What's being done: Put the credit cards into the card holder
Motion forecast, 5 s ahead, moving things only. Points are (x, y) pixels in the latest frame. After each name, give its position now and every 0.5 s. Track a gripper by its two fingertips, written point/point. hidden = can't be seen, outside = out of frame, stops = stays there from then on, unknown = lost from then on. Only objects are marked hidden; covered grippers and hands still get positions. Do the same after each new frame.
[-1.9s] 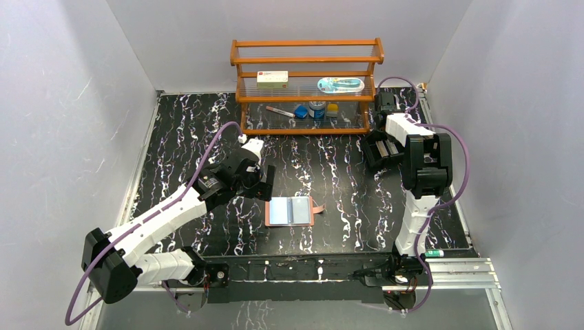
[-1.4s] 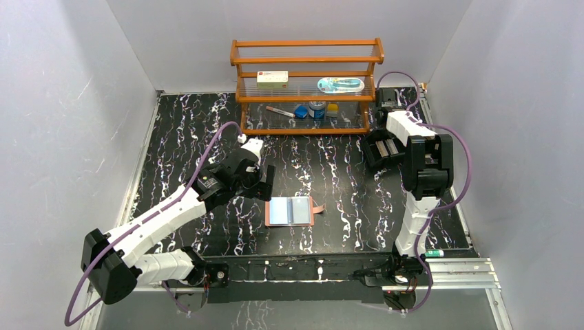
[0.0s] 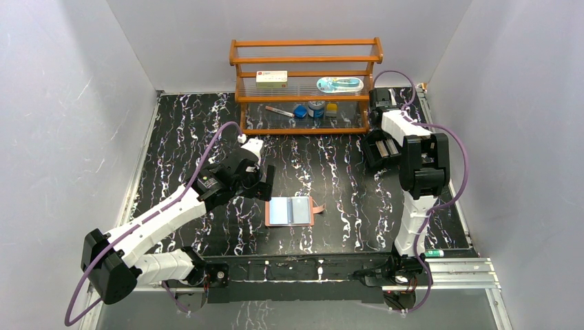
robot's right gripper: (401, 135)/(408, 133) (400, 141)/(406, 138) (403, 145)/(409, 141) (406, 145)/(413, 142) (409, 144)/(412, 142) (411, 143)/(411, 143) (412, 138)/(412, 138) (401, 136)/(401, 136) (389, 130)/(391, 129) (404, 139)/(410, 137) (397, 140)/(403, 138)

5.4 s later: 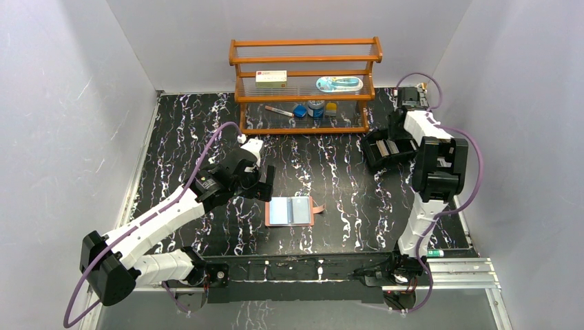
black credit card: hidden hidden hidden hidden hidden hidden (324, 172) (305, 193) (298, 203) (295, 206) (296, 207)
robot's left gripper: (244, 183)/(272, 190) (244, 183)/(272, 190) (244, 183)/(272, 190) (244, 183)/(272, 190) (244, 183)/(272, 190) (246, 190)/(274, 194) (256, 202)/(273, 201) (259, 213)/(271, 210) (264, 215)/(271, 213) (266, 217)/(269, 217) (267, 219)/(268, 218)
robot's right gripper: (395, 140)/(406, 140) (394, 141)/(404, 141) (396, 139)/(397, 139) (400, 135)/(400, 135) (400, 127)/(400, 127) (354, 130)/(354, 130) (319, 171)/(319, 171) (307, 192)/(307, 192) (301, 194)/(301, 194) stops

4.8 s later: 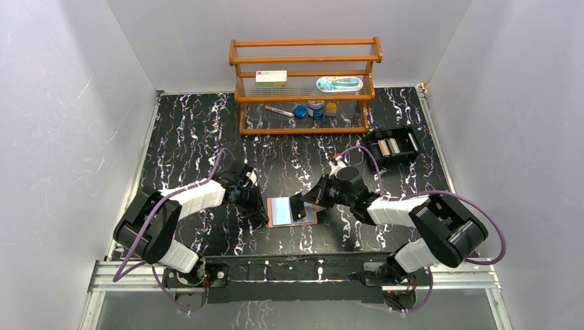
black credit card: (297, 207) (296, 208) (294, 209) (292, 210) (287, 212) stops
robot's left gripper: (267, 219)/(268, 219) (268, 220)/(269, 220) (269, 220)/(270, 220) (268, 220)/(270, 220) (268, 220)/(270, 220) (268, 220)/(270, 220) (267, 220)/(269, 219) (262, 217)/(275, 212) (264, 216)/(278, 210) (266, 214)/(279, 208) (273, 211)/(284, 204)
robot's right gripper: (302, 197)/(302, 197) (301, 199)/(301, 199) (298, 199)/(298, 199) (299, 202)/(299, 202) (291, 203)/(294, 204) (284, 205)/(290, 207) (285, 204)/(292, 205) (306, 191)/(317, 192) (323, 199)/(331, 200) (325, 205)/(328, 205) (321, 204)/(321, 204)

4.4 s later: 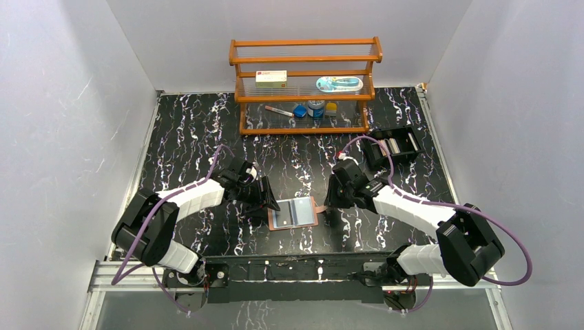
robot's left gripper: (266, 214)/(279, 209) (269, 214)/(281, 208) (279, 202)/(288, 196) (266, 209)/(281, 201) (263, 224)/(278, 213) (273, 221)/(287, 210) (287, 212)/(299, 205) (292, 211)/(299, 207) (290, 202)/(299, 199) (296, 199)/(298, 198) (296, 203)/(302, 201)
robot's right gripper: (325, 203)/(331, 204) (323, 203)/(323, 203) (319, 203)/(319, 203) (318, 203)/(318, 203) (317, 203)/(317, 203) (316, 205)/(316, 205) (310, 207)/(310, 207) stops

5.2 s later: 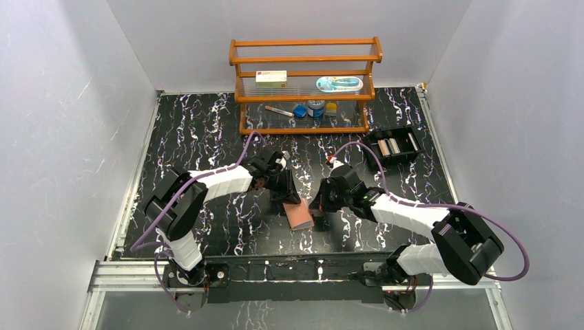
robot's left gripper: (297, 202)/(300, 201) (297, 203)/(299, 203) (289, 199)/(296, 197) (281, 213)/(289, 211) (281, 214)/(289, 213) (282, 214)/(290, 212) (284, 214)/(292, 212) stops

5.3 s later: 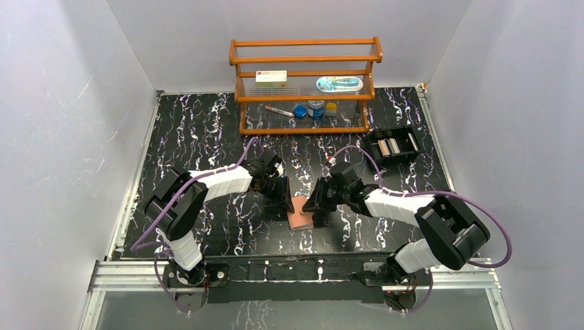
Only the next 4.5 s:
robot's right gripper: (303, 207)/(306, 208) (303, 207)/(305, 208) (305, 204)/(309, 205) (308, 206)/(312, 207) (310, 208)/(314, 208) stops

